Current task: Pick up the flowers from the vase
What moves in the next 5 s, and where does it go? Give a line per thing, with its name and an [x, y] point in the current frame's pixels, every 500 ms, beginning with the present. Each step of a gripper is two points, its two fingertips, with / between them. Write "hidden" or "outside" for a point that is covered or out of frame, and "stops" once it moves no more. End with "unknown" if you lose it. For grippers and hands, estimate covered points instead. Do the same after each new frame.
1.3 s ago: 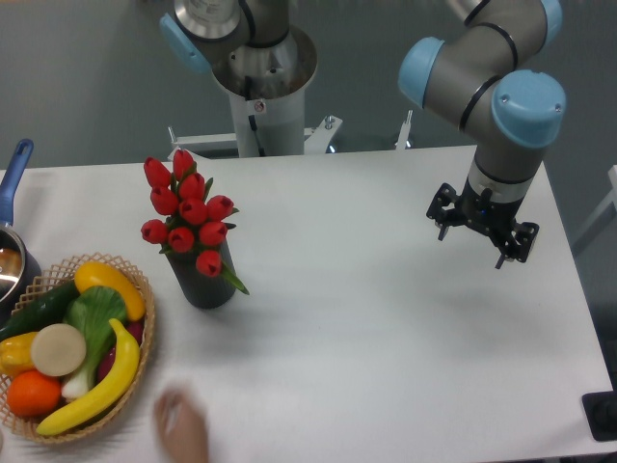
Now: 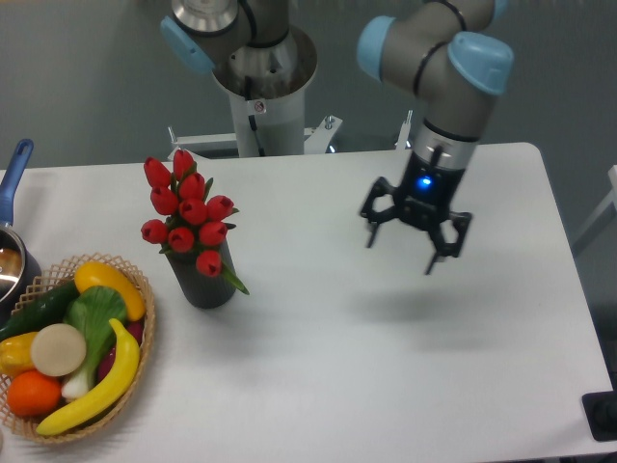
red tulip bouquet: [192, 220] [192, 220] [192, 220] [192, 220] [192, 220] [189, 219] [183, 218] [183, 210] [187, 195] [203, 169] [231, 142]
gripper: [432, 266]/[378, 244] [330, 266]/[280, 229] [287, 243]/[240, 204] [240, 233]/[201, 192] [211, 233]/[175, 190] [205, 241]/[170, 197] [182, 226]/[179, 222] [181, 220]/[179, 217] [181, 207]/[178, 204] [189, 182]/[185, 178] [206, 162]/[202, 158]

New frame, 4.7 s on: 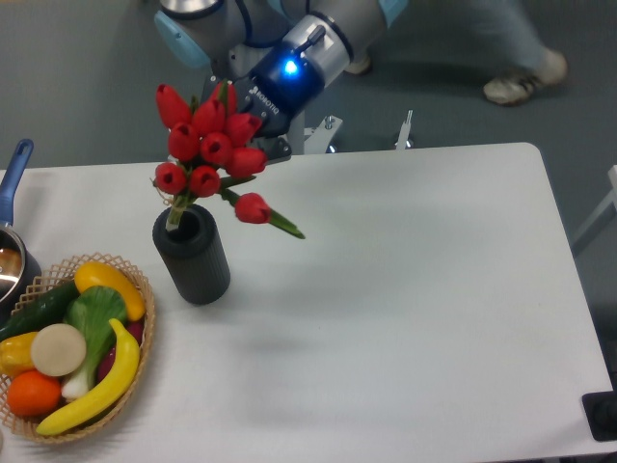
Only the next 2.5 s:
red tulip bouquet: [211, 156] [247, 131] [303, 125] [379, 160] [429, 247] [434, 307]
gripper: [198, 173]/[194, 169] [219, 149]/[215, 145] [271, 128]/[266, 124] [364, 180]/[359, 178] [420, 248]/[414, 247] [427, 298]/[419, 296]

